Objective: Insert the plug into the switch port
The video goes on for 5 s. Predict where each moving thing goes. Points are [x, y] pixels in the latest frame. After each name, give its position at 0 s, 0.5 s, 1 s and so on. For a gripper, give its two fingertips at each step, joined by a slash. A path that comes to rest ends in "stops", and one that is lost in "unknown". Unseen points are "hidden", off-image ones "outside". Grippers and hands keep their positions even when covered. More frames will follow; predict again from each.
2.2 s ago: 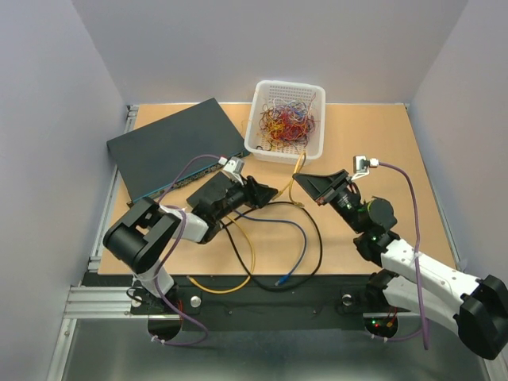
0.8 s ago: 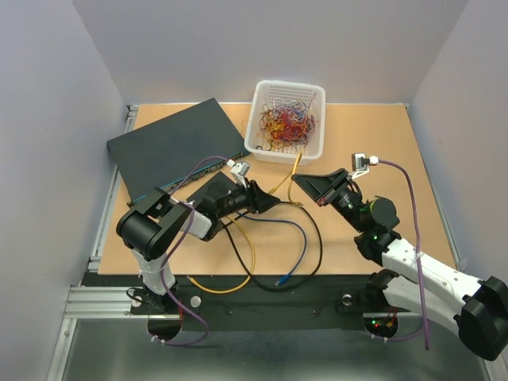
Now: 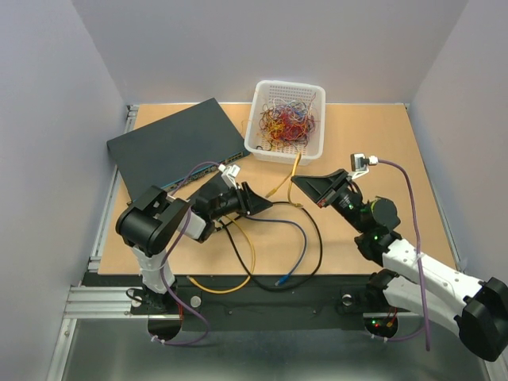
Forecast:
yellow ethernet cable: [290, 180] [289, 181] [286, 182] [285, 182] [287, 163] [287, 190] [297, 200] [294, 209] [293, 213] stops
robot's left gripper: [266, 202]/[272, 203] [267, 203]/[273, 203] [268, 204]/[273, 204] [271, 200]/[271, 200] [256, 194]/[256, 194] [258, 219]/[259, 219] [258, 225]/[258, 225] [253, 233]/[254, 234] [251, 238]/[252, 238] [248, 240]/[249, 240] [250, 233]/[251, 233]
robot's right gripper: [292, 177]/[292, 177] [291, 178]/[291, 178] [287, 180]/[287, 180] [287, 186]/[287, 186] [317, 169]/[332, 160] [267, 211]/[279, 197] [254, 236]/[265, 216] [258, 229]/[271, 209] [255, 226]/[268, 206] [245, 234]/[257, 212] [254, 229]/[267, 208]

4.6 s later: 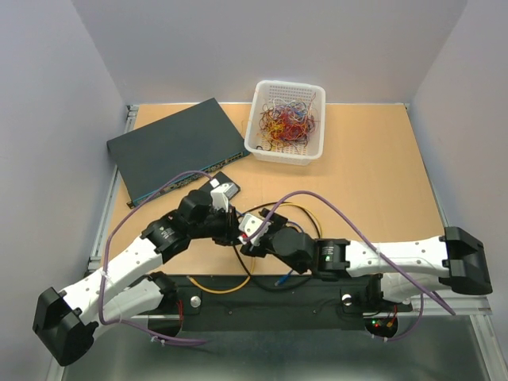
yellow ethernet cable: [291, 214] [291, 211] [291, 205] [291, 204] [296, 246] [325, 246] [328, 248] [328, 248] [309, 240] [296, 230] [290, 244]
robot's left gripper: [249, 238]/[250, 239] [250, 233]/[251, 233] [248, 230]/[249, 230] [250, 224]/[251, 224] [251, 221]/[255, 223] [253, 219]/[255, 220] [250, 219]/[252, 219] [249, 218]/[251, 219] [250, 218]/[252, 219] [249, 211]/[250, 212] [257, 189]/[261, 191]
robot's right gripper: [247, 232]/[259, 211] [253, 229]/[266, 209] [246, 228]/[257, 207] [249, 221]/[249, 221] [265, 215]/[265, 215] [252, 224]/[271, 203] [329, 174]/[355, 181] [331, 203]/[350, 210] [333, 211]/[341, 213] [320, 206]/[320, 206] [291, 204]/[291, 204]

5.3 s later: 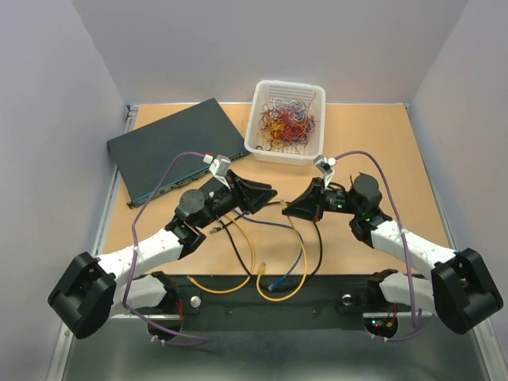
robot's left gripper: [271, 185]/[276, 190] [274, 187]/[279, 193] [275, 191]/[278, 196] [275, 197]/[276, 198] [274, 197]/[274, 198] [268, 190]/[268, 190] stops
robot's right gripper: [282, 212]/[282, 212] [276, 213]/[276, 213] [273, 213]/[273, 213] [272, 211]/[272, 211] [274, 209]/[276, 198] [278, 197]/[284, 193] [266, 201]/[274, 195] [265, 201]/[271, 197] [266, 201]/[270, 198] [265, 201]/[271, 197] [266, 202]/[268, 200]

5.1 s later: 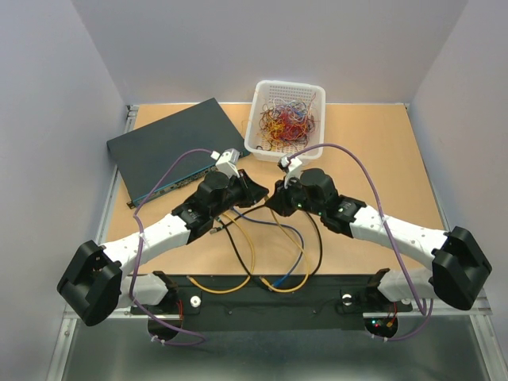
yellow ethernet cable: [287, 252] [288, 250] [288, 247] [284, 242] [287, 247] [287, 248] [288, 249] [283, 239] stops
small black network switch: [213, 194] [213, 194] [213, 194] [213, 194] [213, 194] [215, 196] [219, 198] [228, 203] stops
yellow ethernet cable: [233, 263] [233, 263] [233, 263] [233, 263] [233, 263] [234, 264] [239, 265] [248, 269] stops
blue ethernet cable: [277, 242] [277, 243] [277, 244] [277, 244] [277, 244] [279, 245] [283, 248] [298, 251] stops
black ethernet cable: [271, 244] [271, 244] [271, 244] [271, 244] [271, 244] [272, 244] [277, 245] [286, 248] stops
robot's left gripper: [266, 190]/[267, 190] [265, 188]/[267, 188] [224, 188]/[234, 183] [196, 187]/[205, 180] [185, 191]/[193, 184] [191, 192]/[198, 186] [201, 191]/[207, 187] [213, 197]/[220, 193] [215, 197]/[222, 193] [218, 188]/[225, 185] [222, 186]/[229, 184]
robot's right gripper: [266, 202]/[267, 201] [266, 200]/[268, 199] [262, 205]/[264, 204] [254, 200]/[256, 199] [263, 209]/[265, 208] [265, 211]/[268, 210] [267, 213]/[269, 212] [256, 212]/[258, 211] [258, 211]/[260, 210] [259, 207]/[261, 206] [258, 205]/[260, 204]

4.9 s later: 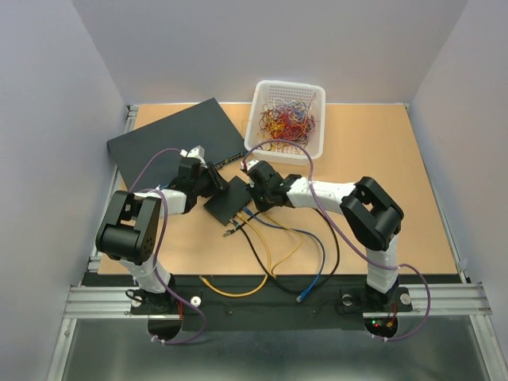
yellow ethernet cable: [283, 237] [283, 236] [289, 239] [300, 240] [305, 241] [305, 240] [298, 232] [295, 227] stops
small black network switch: [229, 200] [231, 199] [237, 201] [245, 206] [249, 208] [247, 207] [236, 201] [229, 198] stops
yellow ethernet cable: [247, 267] [248, 266] [252, 268] [260, 269] [264, 270] [264, 268] [261, 264] stops
blue ethernet cable: [296, 251] [297, 251] [302, 255] [310, 259] [317, 261] [317, 257] [308, 245] [303, 240] stops
black ethernet cable: [286, 245] [286, 244] [292, 246] [302, 249] [308, 252] [309, 250] [299, 240] [293, 235] stops
robot's left gripper: [221, 186]/[228, 184] [226, 184]/[233, 182] [233, 185]/[240, 183] [244, 188]/[251, 188] [251, 191]/[259, 192] [248, 189]/[257, 190] [227, 183]/[235, 182] [220, 184]/[229, 182] [207, 176]/[218, 172] [174, 176]/[196, 165] [157, 188]/[177, 172]
robot's right gripper: [259, 206]/[261, 204] [258, 205]/[260, 204] [263, 208]/[265, 206] [272, 210]/[274, 208] [276, 211]/[278, 209] [275, 208]/[276, 206] [255, 196]/[257, 194] [239, 184]/[251, 173] [252, 191]/[272, 174] [268, 207]/[288, 191] [273, 223]/[291, 211]

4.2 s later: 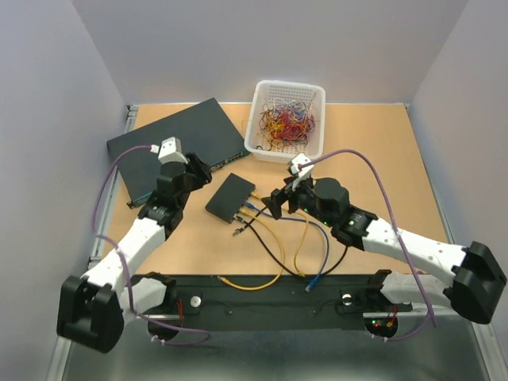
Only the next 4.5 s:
robot's left gripper: [195, 170]/[208, 166] [161, 180]/[180, 166] [159, 189]/[181, 176] [146, 179]/[169, 166] [144, 178]/[167, 166] [142, 170]/[166, 161] [153, 178]/[178, 173] stops
robot's right gripper: [261, 197]/[283, 180] [271, 217]/[289, 203] [273, 226]/[292, 214] [274, 228]/[293, 217] [274, 229]/[292, 218] [272, 234]/[291, 223] [269, 236]/[287, 225] [272, 230]/[293, 221] stops

